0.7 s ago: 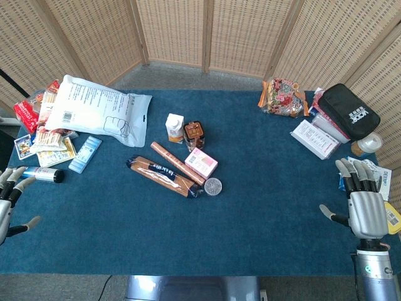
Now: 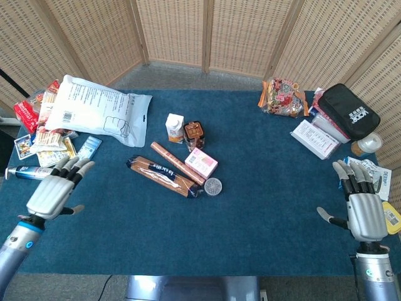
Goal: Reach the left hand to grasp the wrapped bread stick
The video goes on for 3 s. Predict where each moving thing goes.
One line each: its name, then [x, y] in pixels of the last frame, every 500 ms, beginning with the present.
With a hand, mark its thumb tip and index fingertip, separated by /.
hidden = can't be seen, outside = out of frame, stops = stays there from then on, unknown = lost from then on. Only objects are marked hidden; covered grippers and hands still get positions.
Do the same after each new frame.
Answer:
wrapped bread stick: [164, 177] [164, 177] [164, 177] [164, 177] [164, 177] [163, 181] [161, 187]
left robot hand: [83, 207]/[94, 163] [132, 191]/[154, 156] [145, 193]/[170, 161] [150, 197]/[175, 166] [152, 199]/[175, 171] [158, 195]/[174, 175] [160, 194]/[172, 182]
right robot hand: [318, 208]/[334, 163] [321, 208]/[340, 162] [326, 206]/[347, 161] stops

